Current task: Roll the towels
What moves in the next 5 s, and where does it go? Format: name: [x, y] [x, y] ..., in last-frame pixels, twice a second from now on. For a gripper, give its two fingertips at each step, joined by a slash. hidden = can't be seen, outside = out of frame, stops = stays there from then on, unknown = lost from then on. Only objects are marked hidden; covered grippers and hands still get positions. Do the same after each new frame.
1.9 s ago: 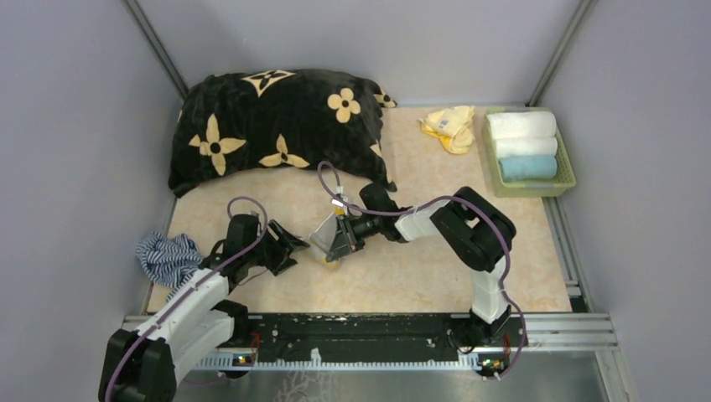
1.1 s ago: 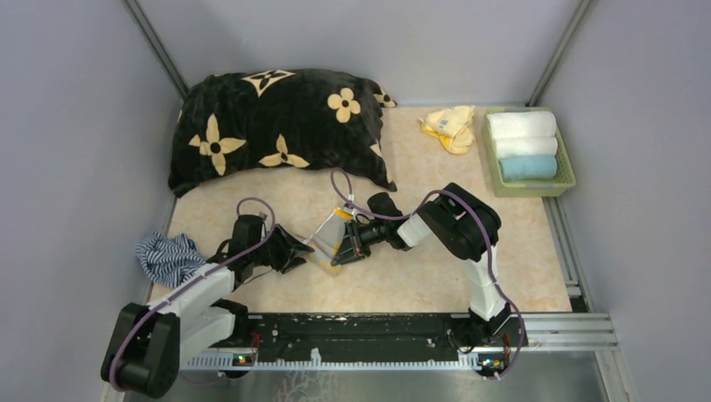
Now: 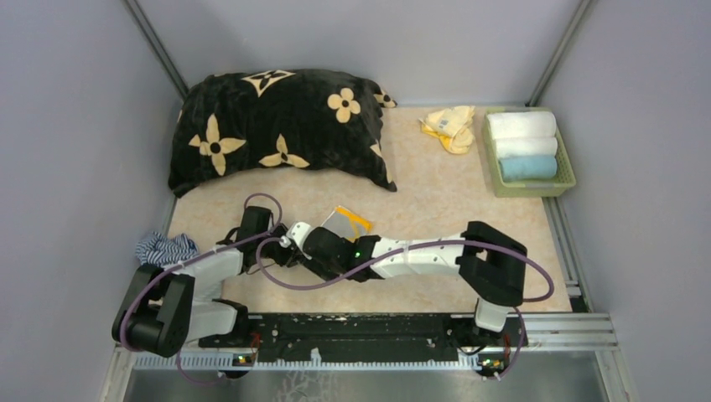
robot's left gripper: [309, 255]/[313, 250] [309, 255]/[315, 248] [302, 255]/[312, 242] [298, 257]/[309, 243] [306, 259]/[314, 248] [312, 254]/[318, 246] [314, 252]/[320, 243] [314, 252]/[321, 242] [315, 250]/[322, 241] [318, 246]/[326, 238] [303, 246]/[317, 233]
robot's right gripper: [320, 268]/[326, 258] [330, 267]/[336, 256] [330, 258]/[331, 256] [328, 269]/[329, 268] [332, 265]/[334, 265] [335, 256]/[343, 253] [329, 264]/[335, 253] [333, 265]/[339, 254] [337, 261]/[344, 249] [341, 256]/[346, 247] [337, 255]/[340, 251]

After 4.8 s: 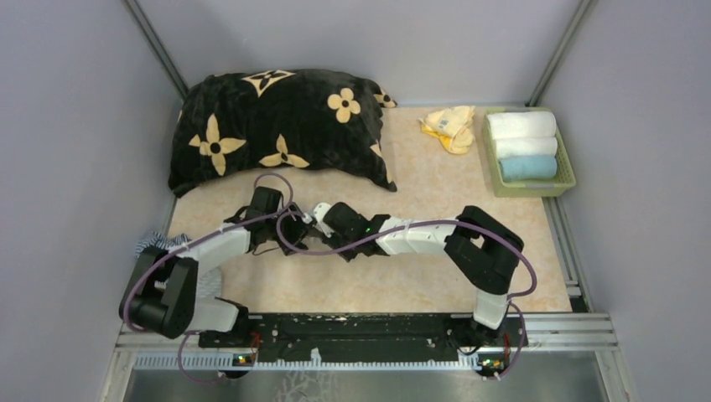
robot's left gripper: [307, 246]/[320, 234] [302, 258]/[316, 244] [317, 259]/[327, 250] [320, 257]/[329, 249] [320, 257]/[330, 249] [321, 257]/[331, 248] [314, 253]/[327, 241] [302, 253]/[316, 239] [311, 260]/[323, 248] [316, 258]/[326, 247] [317, 257]/[327, 247]
robot's right gripper: [341, 253]/[344, 248] [332, 266]/[335, 264] [338, 269]/[341, 269] [344, 266]/[357, 256] [334, 272]/[344, 256] [340, 276]/[346, 265] [340, 267]/[342, 264] [332, 267]/[333, 266] [335, 268]/[336, 268] [339, 263]/[350, 256] [327, 272]/[338, 255]

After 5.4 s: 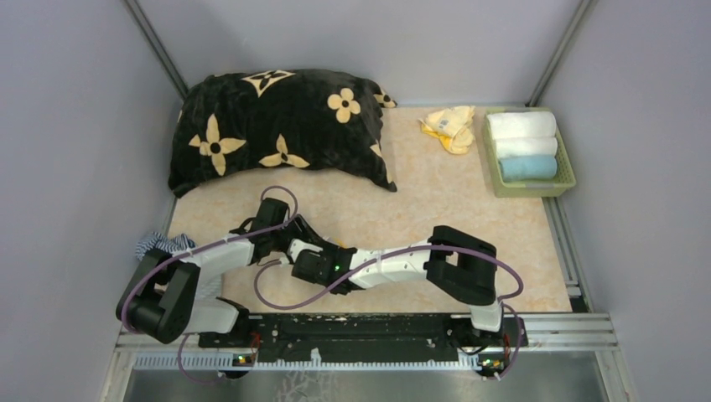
grey towel with yellow trim: [336, 257] hidden hidden hidden [380, 235] [448, 210] [518, 183] [524, 180] [525, 179] hidden hidden
robot's left gripper: [318, 257]/[328, 246] [319, 256]/[331, 243] [319, 249]/[333, 236] [289, 228]/[304, 215] [253, 211]/[272, 201] [245, 211]/[267, 204] [253, 213]/[274, 207] [254, 216]/[275, 210] stops
robot's right gripper: [338, 270]/[345, 253] [341, 263]/[348, 248] [341, 260]/[347, 248] [341, 255]/[347, 247] [376, 240]/[385, 237] [449, 185]/[459, 191] [520, 175]/[525, 183] [531, 175]/[534, 183] [532, 176]/[534, 183] [519, 181]/[522, 189] [516, 185]/[518, 192]

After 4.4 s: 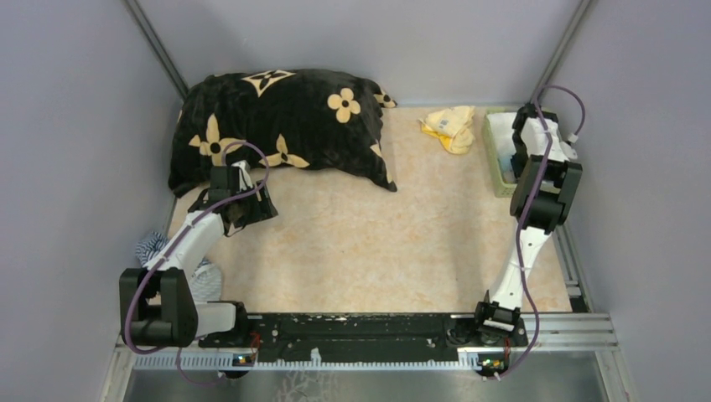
robot's left gripper: [255, 219]/[276, 212] [255, 219]/[276, 212] [255, 217]/[276, 211] [253, 205]/[275, 200] stops
robot's right gripper: [521, 181]/[523, 188] [516, 185]/[518, 192] [517, 184]/[519, 191] [515, 181]/[518, 191] [517, 168]/[523, 192] [519, 165]/[526, 187] [511, 161]/[523, 184] [502, 149]/[513, 173] [498, 157]/[508, 180] [499, 152]/[512, 175] [467, 118]/[493, 131]

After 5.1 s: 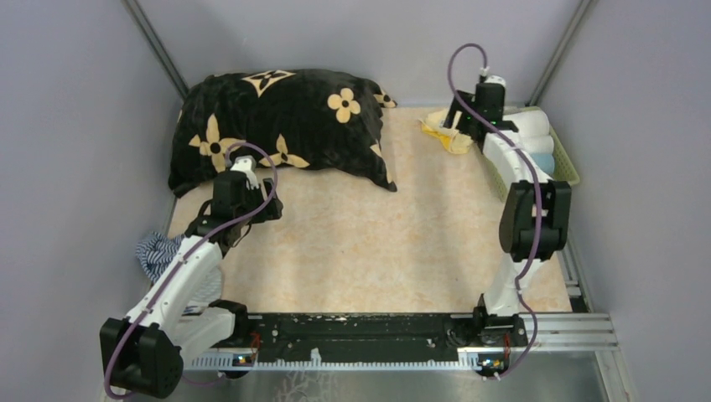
yellow chick towel: [449, 129] [442, 148] [435, 167] [400, 207] [336, 211] [338, 236] [338, 238] [337, 232] [350, 216] [360, 194] [364, 195]
robot's left gripper: [257, 208]/[281, 205] [259, 214]/[282, 210] [264, 213]/[287, 209] [282, 223]/[301, 220] [288, 225]/[306, 222] [299, 242]/[316, 238] [300, 251]/[316, 243] [308, 254]/[323, 248] [314, 250]/[314, 250] [274, 188]/[274, 188] [268, 194]/[268, 194]
robot's right gripper: [449, 121]/[475, 128] [439, 133]/[459, 129] [436, 158]/[437, 158] [398, 209]/[399, 209] [351, 196]/[360, 192] [365, 226]/[382, 218] [346, 234]/[356, 223] [353, 218]/[353, 218] [379, 208]/[380, 208] [440, 179]/[441, 179] [453, 171]/[454, 171]

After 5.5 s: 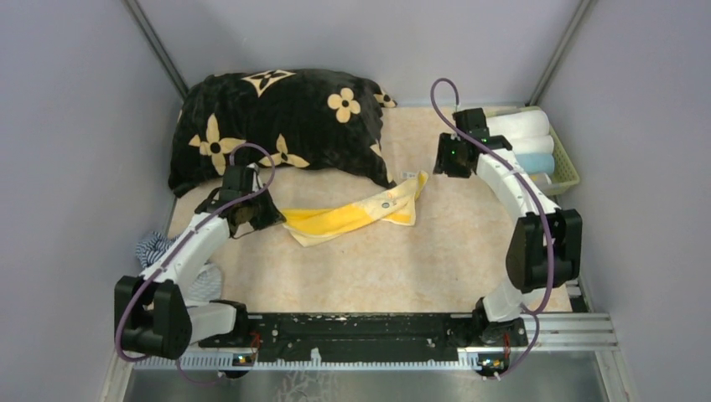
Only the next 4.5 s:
yellow chick towel: [355, 212] [355, 212] [356, 212] [355, 203] [347, 181] [345, 224] [355, 235] stops
robot's left gripper: [284, 219]/[284, 219] [286, 219]/[286, 219] [287, 219]/[287, 219] [281, 209]/[281, 209] [254, 165]/[254, 165] [246, 208]/[246, 208] [280, 207]/[289, 203] [280, 223]/[294, 216] [282, 217]/[296, 208] [281, 205]/[293, 197]
robot's right gripper: [435, 172]/[449, 174] [411, 219]/[425, 221] [407, 221]/[416, 224] [422, 202]/[423, 202] [450, 160]/[451, 160] [438, 202]/[439, 202] [431, 200]/[433, 201] [425, 194]/[445, 202] [432, 196]/[448, 204] [434, 193]/[450, 201]

